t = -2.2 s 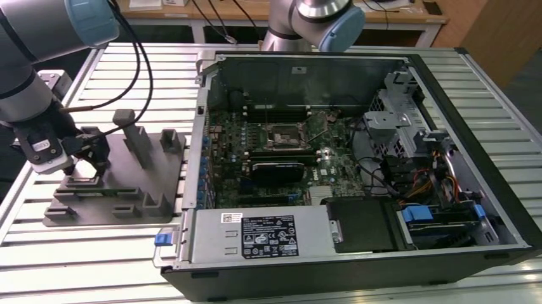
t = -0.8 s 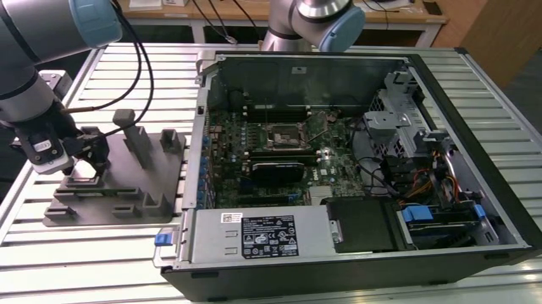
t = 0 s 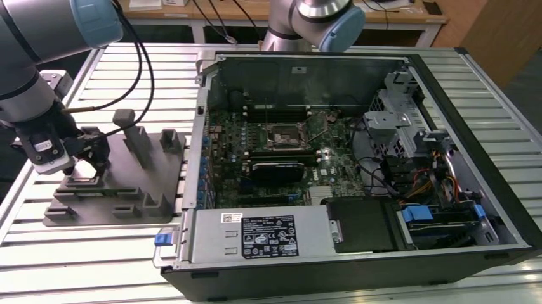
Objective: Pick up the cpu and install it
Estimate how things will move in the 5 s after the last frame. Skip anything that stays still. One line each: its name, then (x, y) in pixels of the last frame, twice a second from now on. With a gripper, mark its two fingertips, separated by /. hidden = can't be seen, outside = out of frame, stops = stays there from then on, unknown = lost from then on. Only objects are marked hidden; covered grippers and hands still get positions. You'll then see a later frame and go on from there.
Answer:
silver square CPU: (83, 173) (83, 172) (83, 172) (82, 171) (82, 170) (80, 167) (78, 164) (77, 161) (74, 158) (72, 155) (69, 152)
gripper: (105, 172)/(76, 173) (104, 173)/(78, 173) (103, 173)/(79, 173) (103, 173)/(79, 173) (102, 171)/(78, 172) (100, 169)/(76, 169) (99, 167)/(75, 167) (97, 165)/(73, 165) (95, 162)/(71, 162) (93, 159)/(68, 159) (91, 156)/(66, 156)

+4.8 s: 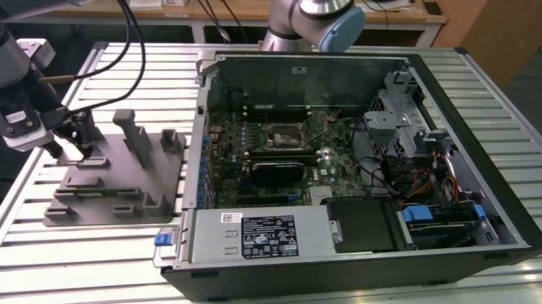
silver square CPU: (70, 153) (68, 150) (66, 147) (64, 144) (62, 141) (60, 138) (57, 135) (54, 132) (52, 128) (49, 124) (45, 120)
gripper: (92, 157)/(67, 157) (91, 154)/(65, 155) (89, 152)/(63, 153) (87, 149)/(61, 150) (85, 146)/(59, 146) (83, 143)/(57, 144) (81, 140)/(54, 140) (79, 136)/(52, 137) (77, 132)/(49, 133) (74, 129)/(46, 130) (72, 125)/(43, 126)

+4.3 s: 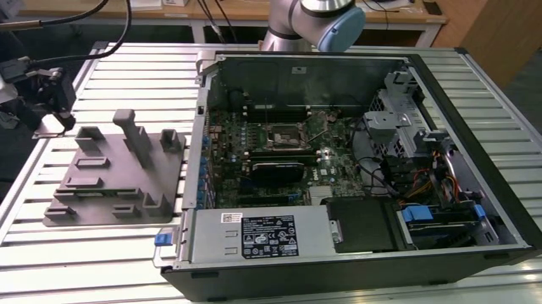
silver square CPU: (50, 126) (47, 122) (44, 117) (40, 113) (37, 109) (34, 105) (30, 100) (26, 96) (23, 91) (19, 87) (16, 82)
gripper: (75, 130)/(47, 131) (73, 127)/(45, 128) (70, 123)/(42, 124) (68, 118)/(38, 119) (65, 114)/(35, 115) (62, 110)/(32, 111) (59, 106)/(29, 107) (57, 102)/(26, 103) (54, 98)/(22, 99) (51, 93)/(19, 94) (48, 88)/(15, 89)

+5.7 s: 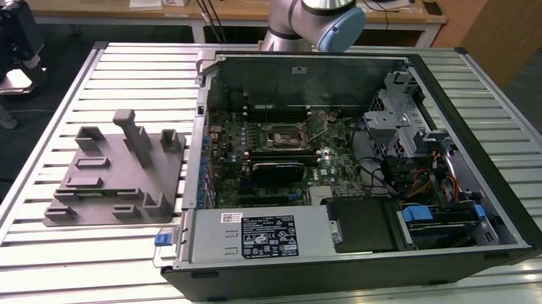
silver square CPU: (16, 81) (19, 81) (25, 81) (32, 81) (39, 81) (45, 81) (51, 81) (57, 81) (64, 81) (69, 81) (75, 81)
gripper: (47, 87)/(14, 89) (50, 87)/(17, 89) (56, 87)/(23, 89) (62, 87)/(29, 89) (69, 87)/(37, 89) (75, 87)/(43, 89) (80, 87)/(48, 88) (86, 87)/(54, 88) (92, 87)/(59, 88) (97, 87)/(65, 88) (103, 87)/(71, 88)

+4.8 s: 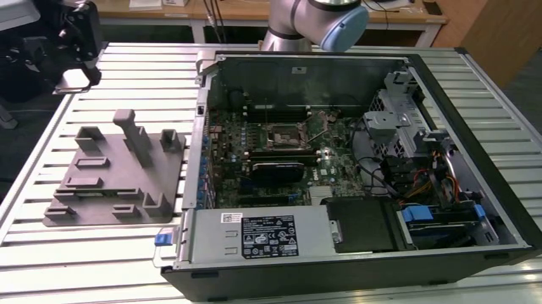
silver square CPU: (73, 81) (78, 81) (84, 81) (89, 81) (94, 81) (100, 81) (106, 81) (113, 81) (119, 81) (125, 81) (132, 81)
gripper: (101, 87)/(68, 88) (106, 87)/(74, 88) (111, 87)/(79, 88) (115, 87)/(83, 88) (120, 87)/(89, 88) (126, 87)/(94, 88) (132, 87)/(100, 88) (138, 87)/(106, 88) (144, 87)/(112, 88) (150, 87)/(118, 88) (156, 87)/(125, 88)

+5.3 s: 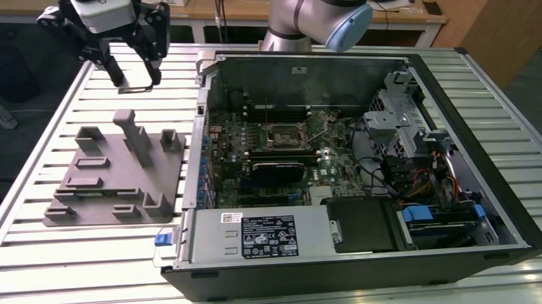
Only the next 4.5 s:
silver square CPU: (135, 81) (144, 81) (153, 81) (163, 81) (173, 81) (183, 80) (192, 80) (201, 80) (210, 80) (216, 79)
gripper: (159, 87)/(128, 88) (167, 87)/(136, 88) (175, 87)/(144, 88) (185, 87)/(154, 88) (194, 87)/(164, 88) (203, 87)/(173, 88) (212, 87)/(182, 88) (221, 87)/(191, 88) (229, 87)/(199, 88) (237, 87)/(207, 88)

